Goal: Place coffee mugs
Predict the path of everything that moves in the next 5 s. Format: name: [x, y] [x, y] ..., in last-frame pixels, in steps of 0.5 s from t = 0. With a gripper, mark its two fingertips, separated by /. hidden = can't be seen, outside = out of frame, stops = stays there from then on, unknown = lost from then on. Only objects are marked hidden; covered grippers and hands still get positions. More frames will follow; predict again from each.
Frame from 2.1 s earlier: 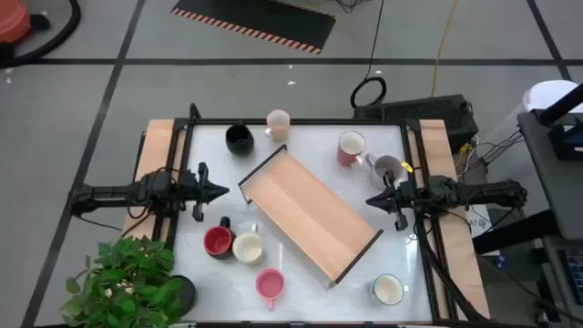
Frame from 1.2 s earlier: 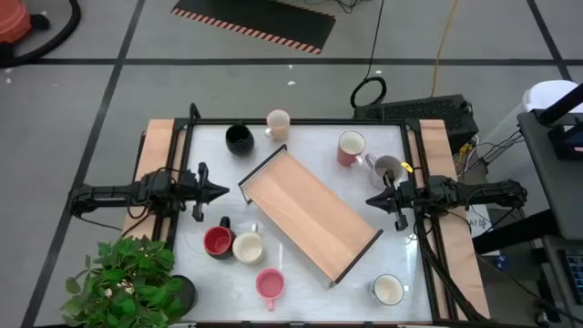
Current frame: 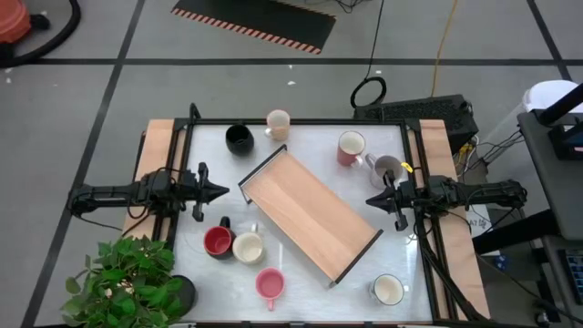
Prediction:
robot's left gripper: [230, 191]/[230, 191] [230, 191]/[230, 191] [230, 191]/[230, 191] [230, 191]/[230, 191] [230, 191]/[230, 191] [229, 190]/[229, 190] [229, 189]/[229, 190] [229, 189]/[229, 189] [224, 184]/[224, 184] [228, 175]/[228, 175] [242, 158]/[242, 158]
robot's right gripper: [367, 203]/[367, 203] [367, 203]/[367, 203] [367, 202]/[367, 202] [366, 197]/[366, 197] [365, 188]/[365, 188] [354, 171]/[354, 171] [353, 156]/[353, 156] [359, 169]/[359, 169] [366, 173]/[366, 173] [368, 178]/[370, 174] [370, 185]/[372, 180]

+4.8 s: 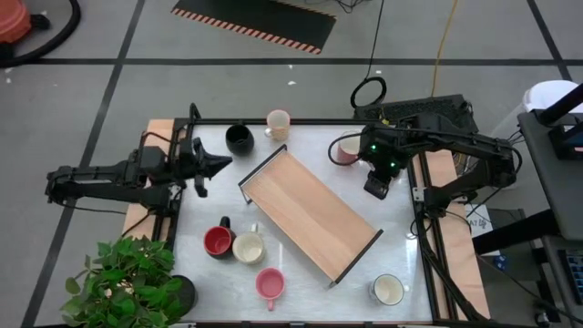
gray mug: [385, 172] [385, 172] [385, 172] [385, 172] [385, 172] [385, 172] [385, 172] [385, 172] [385, 169] [384, 170] [380, 193]
robot's left gripper: [235, 159]/[235, 160] [248, 156]/[248, 157] [246, 149]/[247, 149] [243, 139]/[243, 140] [243, 137]/[243, 138] [246, 140]/[246, 141] [249, 142]/[250, 142] [249, 141]/[250, 142] [249, 141]/[249, 142] [249, 142]/[249, 143] [250, 148]/[250, 149]
robot's right gripper: [369, 186]/[371, 181] [370, 179]/[372, 174] [376, 180]/[378, 174] [376, 188]/[384, 176] [380, 189]/[392, 175] [375, 191]/[383, 177] [376, 190]/[380, 182] [379, 189]/[379, 188] [374, 183]/[374, 183] [368, 185]/[369, 184] [357, 205]/[358, 205]

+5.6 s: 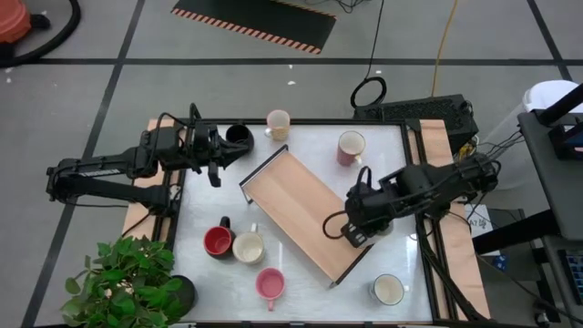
gray mug: [375, 220] [370, 226] [370, 225] [369, 225] [368, 227] [366, 229] [366, 229] [366, 229] [365, 230] stops
robot's right gripper: [361, 231]/[361, 230] [357, 231]/[358, 231] [356, 231]/[357, 230] [356, 231]/[358, 230] [353, 233]/[361, 226] [357, 213]/[363, 202] [363, 218]/[364, 205] [366, 219]/[366, 208] [368, 213]/[369, 213] [371, 215]/[371, 215] [375, 225]/[376, 225]

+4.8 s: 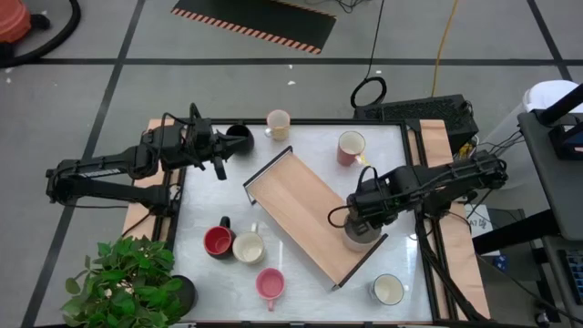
robot's left gripper: [248, 138]/[248, 139] [248, 138]/[248, 139] [248, 138]/[248, 139] [235, 128]/[236, 129] [251, 147]/[252, 148] [228, 188]/[229, 188] [209, 199]/[219, 207] [209, 210]/[221, 224] [207, 221]/[213, 239] [212, 225]/[216, 236] [206, 223]/[206, 224]
robot's right gripper: [374, 222]/[374, 221] [376, 227]/[377, 227] [375, 229]/[380, 228] [376, 204]/[384, 202] [386, 173]/[392, 169] [394, 159]/[399, 153] [389, 151]/[395, 146] [376, 157]/[382, 154] [363, 172]/[368, 169] stops

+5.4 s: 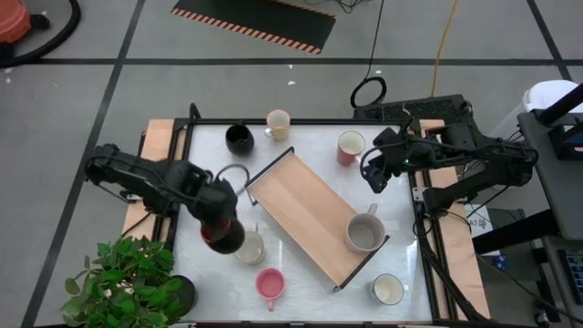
black mug with red interior: [223, 233] [257, 227] [306, 238] [319, 243] [324, 246] [327, 246] [330, 246] [334, 249] [337, 250] [337, 250] [340, 256]
robot's left gripper: [216, 217]/[216, 218] [249, 206]/[250, 208] [306, 221]/[306, 222] [310, 229]/[311, 231] [315, 228]/[315, 230] [320, 229]/[321, 232] [319, 225]/[325, 237] [322, 225]/[327, 239] [317, 212]/[321, 224] [326, 224]/[328, 229] [329, 235]/[331, 240]
robot's right gripper: [362, 169]/[367, 164] [372, 171]/[376, 165] [390, 170]/[394, 164] [393, 166]/[396, 159] stops

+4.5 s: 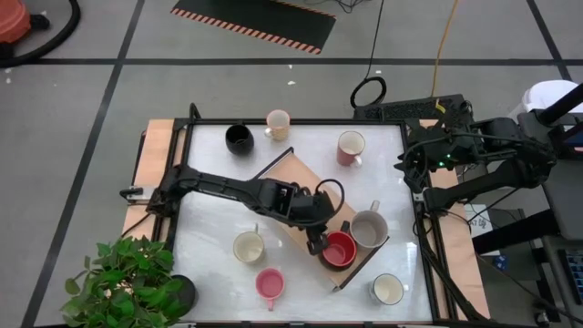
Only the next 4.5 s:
robot's left gripper: [326, 224]/[328, 229] [329, 235]/[331, 240] [329, 237]/[330, 242] [327, 225]/[329, 229] [318, 198]/[321, 203] [301, 170]/[304, 175] [297, 150]/[300, 155] [288, 151]/[291, 155] [276, 155]/[278, 160] [261, 143]/[263, 148]
robot's right gripper: [393, 166]/[397, 160] [393, 167]/[396, 160] [392, 176]/[395, 169] [378, 200]/[380, 193] [376, 207]/[378, 201] [374, 197]/[376, 191] [345, 164]/[348, 158] [337, 150]/[339, 137] [340, 148]/[345, 134] [338, 153]/[343, 140]

